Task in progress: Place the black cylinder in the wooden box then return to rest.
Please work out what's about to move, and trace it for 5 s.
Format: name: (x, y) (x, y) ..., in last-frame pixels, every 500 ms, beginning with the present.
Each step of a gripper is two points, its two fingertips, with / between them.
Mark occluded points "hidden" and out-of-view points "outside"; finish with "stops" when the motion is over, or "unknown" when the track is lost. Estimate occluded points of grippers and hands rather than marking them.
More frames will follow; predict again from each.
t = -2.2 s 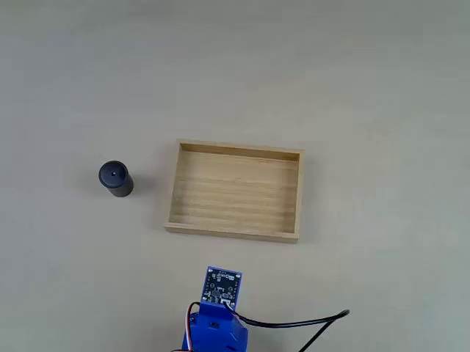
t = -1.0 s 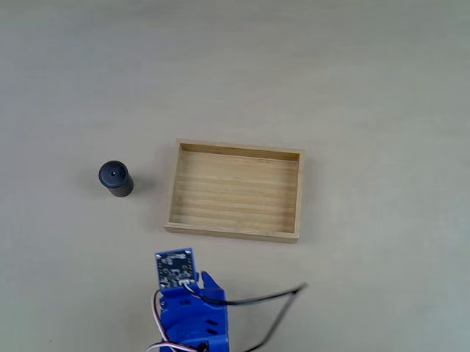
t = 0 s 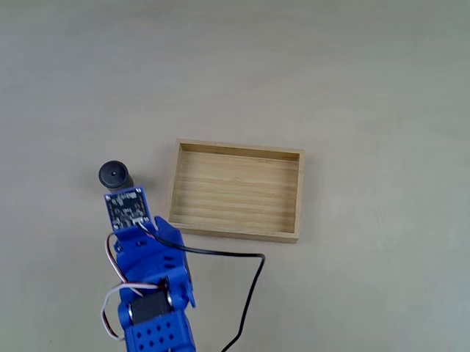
black cylinder: (116, 179) (116, 179) hidden hidden hidden (116, 179) (117, 178) (119, 170) (122, 158) (158, 160) (215, 173)
blue robot gripper: (127, 224)/(157, 217) (114, 200)/(148, 192) (107, 188)/(142, 178) (103, 184)/(137, 173) (103, 184)/(134, 173) (103, 183)/(132, 173) (104, 182)/(130, 173) (106, 173)/(132, 164) (110, 157)/(136, 149) (145, 156)/(173, 151) (202, 164)/(231, 164)

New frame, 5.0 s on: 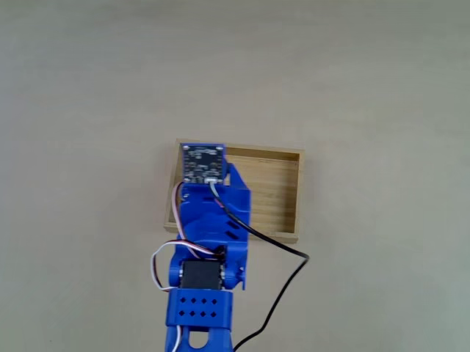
black cylinder: (215, 173) hidden hidden hidden hidden hidden hidden hidden (236, 190) stops
blue robot gripper: (202, 164)/(231, 164) (210, 173)/(238, 174) (219, 181)/(245, 184) (221, 184)/(248, 187) (222, 186)/(249, 189) (223, 186)/(255, 187) (223, 184)/(258, 185) (217, 185)/(254, 187) (208, 188)/(248, 191) (213, 220)/(244, 223) (218, 252)/(241, 255)

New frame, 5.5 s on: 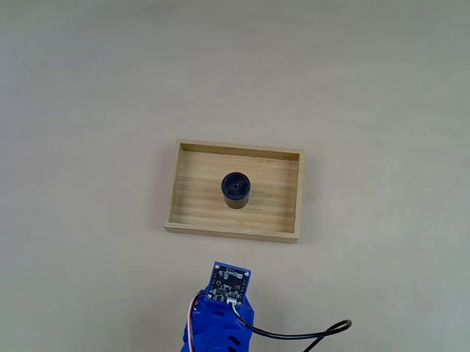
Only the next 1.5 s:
blue robot gripper: (222, 285)/(237, 287) (222, 293)/(231, 295) stops

